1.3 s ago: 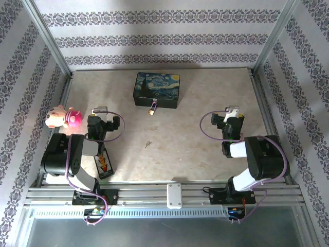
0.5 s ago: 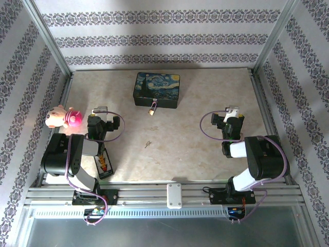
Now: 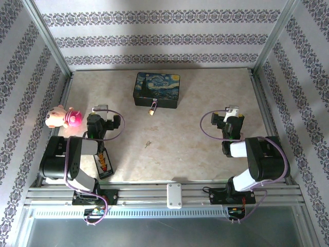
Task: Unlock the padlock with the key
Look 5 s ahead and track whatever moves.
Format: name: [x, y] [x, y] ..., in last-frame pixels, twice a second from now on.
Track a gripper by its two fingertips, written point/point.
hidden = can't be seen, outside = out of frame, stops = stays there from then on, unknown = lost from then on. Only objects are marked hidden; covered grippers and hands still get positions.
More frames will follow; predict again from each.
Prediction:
robot's left gripper: [99, 113]/[116, 114] [95, 107]/[113, 106] [122, 129]/[140, 131] [139, 147]/[148, 149] [149, 147]/[154, 148] [147, 144]/[152, 145] [144, 143]/[152, 145] [141, 143]/[151, 146] [145, 145]/[152, 148] [143, 146]/[147, 148] [145, 145]/[145, 145]
robot's right gripper: [217, 112]/[235, 114] [220, 102]/[239, 104] [209, 104]/[229, 106] [205, 107]/[225, 110] [207, 109]/[226, 113] [207, 110]/[227, 114] [205, 111]/[225, 115] stops

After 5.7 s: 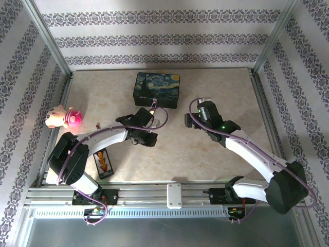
small metal key: hidden [161, 140] [162, 138] [163, 137] [164, 135] [166, 135] [166, 134] [166, 131] [167, 127] [168, 123] [169, 120]
robot's left gripper: [154, 143]/[154, 143] [160, 143]/[160, 143] [163, 142]/[163, 142] [163, 139]/[163, 139] [164, 138]/[164, 138] [165, 136]/[165, 136] [165, 135]/[165, 135] [165, 135]/[165, 135] [162, 132]/[165, 133] [154, 126]/[158, 127] [156, 117]/[161, 124]
robot's right gripper: [189, 117]/[207, 116] [173, 131]/[179, 130] [167, 134]/[169, 133] [165, 135]/[167, 134] [166, 133]/[167, 133] [168, 133]/[169, 132] [167, 133]/[168, 132] [167, 132]/[167, 132] [168, 130]/[168, 130] [170, 123]/[170, 123] [173, 118]/[173, 118]

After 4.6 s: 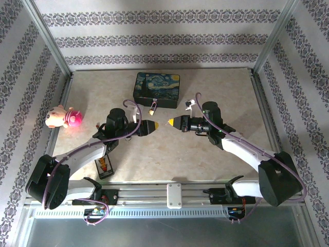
small metal key: [168, 123] [169, 120] [170, 116] [171, 114] [170, 113] [169, 112] [171, 112] [169, 115] [158, 120] stops
robot's left gripper: [154, 124]/[158, 125] [157, 118]/[161, 125] [166, 117]/[169, 123] [169, 111]/[172, 117] [171, 112]/[171, 112] [169, 113]/[169, 113] [159, 111]/[159, 111] [157, 121]/[157, 121] [158, 123]/[158, 123] [158, 124]/[158, 124] [152, 118]/[152, 120]
robot's right gripper: [170, 122]/[170, 122] [173, 117]/[173, 117] [173, 114]/[173, 114] [173, 114]/[173, 114] [173, 112]/[173, 112] [171, 111]/[173, 113] [174, 109]/[179, 109] [167, 115]/[170, 112] [160, 120]/[161, 116] [158, 120]/[158, 119] [163, 115]/[163, 115]

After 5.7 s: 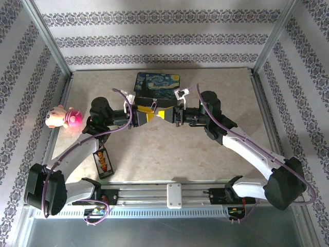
small metal key: [156, 115] [156, 115] [155, 115] [155, 115] [153, 113] [154, 121] [154, 130] [155, 132] [158, 131] [159, 129] [161, 128]
robot's left gripper: [153, 112]/[154, 115] [154, 115]/[154, 116] [154, 114]/[154, 115] [154, 115]/[154, 115] [154, 115]/[154, 115] [151, 120]/[151, 120] [152, 130]/[152, 130] [155, 130]/[155, 130] [157, 130]/[157, 130] [158, 128]/[158, 128] [160, 128]/[160, 128]
robot's right gripper: [159, 113]/[159, 113] [158, 114]/[158, 114] [157, 114]/[157, 114] [157, 114]/[157, 114] [158, 114]/[160, 112] [168, 113]/[173, 110] [165, 119]/[173, 117] [163, 129]/[168, 125] [161, 129]/[164, 124] [165, 130]/[167, 124] [163, 131]/[164, 125]

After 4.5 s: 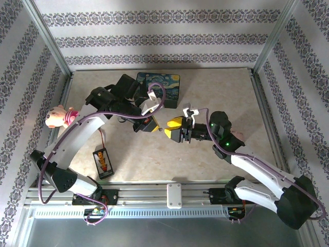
small metal key: [159, 129] [161, 128] [161, 127] [161, 126] [161, 126] [161, 125] [161, 123] [159, 121] [168, 114] [186, 106] hidden
robot's left gripper: [158, 128]/[158, 128] [160, 128]/[160, 128] [160, 128]/[160, 128] [160, 126]/[160, 126] [160, 127]/[160, 127] [160, 125]/[160, 125] [159, 119]/[161, 124] [139, 97]/[154, 104] [126, 95]/[144, 93] [129, 93]/[144, 89] [133, 92]/[147, 88]
robot's right gripper: [165, 130]/[167, 124] [162, 131]/[164, 125] [160, 131]/[161, 126] [161, 130]/[161, 127] [161, 129]/[162, 127] [161, 128]/[162, 127] [163, 125]/[163, 125] [162, 122]/[162, 122] [169, 116]/[169, 116] [187, 109]/[187, 109] [188, 91]/[188, 91]

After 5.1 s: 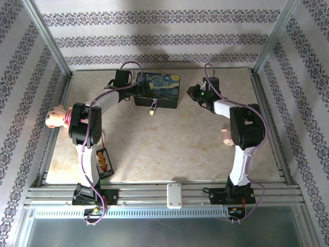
brass padlock: [153, 109] [153, 109] [151, 115] [149, 122] [147, 127] hidden hidden hidden hidden hidden hidden
Starry Night tin box: [157, 90] [156, 91] [154, 96] [151, 102] [149, 107] stops
robot's left gripper: [133, 91]/[147, 88] [136, 92]/[148, 89] [130, 101]/[142, 97] [124, 112]/[138, 106] [126, 124]/[141, 120] [138, 129]/[151, 132] [146, 126]/[156, 129] [144, 128]/[155, 130] [144, 129]/[154, 129] [146, 130]/[153, 130] [148, 130]/[153, 130]
robot's right gripper: [187, 91]/[187, 91] [180, 90]/[180, 90] [175, 97]/[175, 97] [174, 105]/[174, 105] [189, 114]/[189, 114] [198, 122]/[198, 122] [200, 124]/[200, 124] [200, 124]/[200, 124] [199, 124]/[199, 124] [199, 124]/[199, 124] [197, 127]/[197, 127]

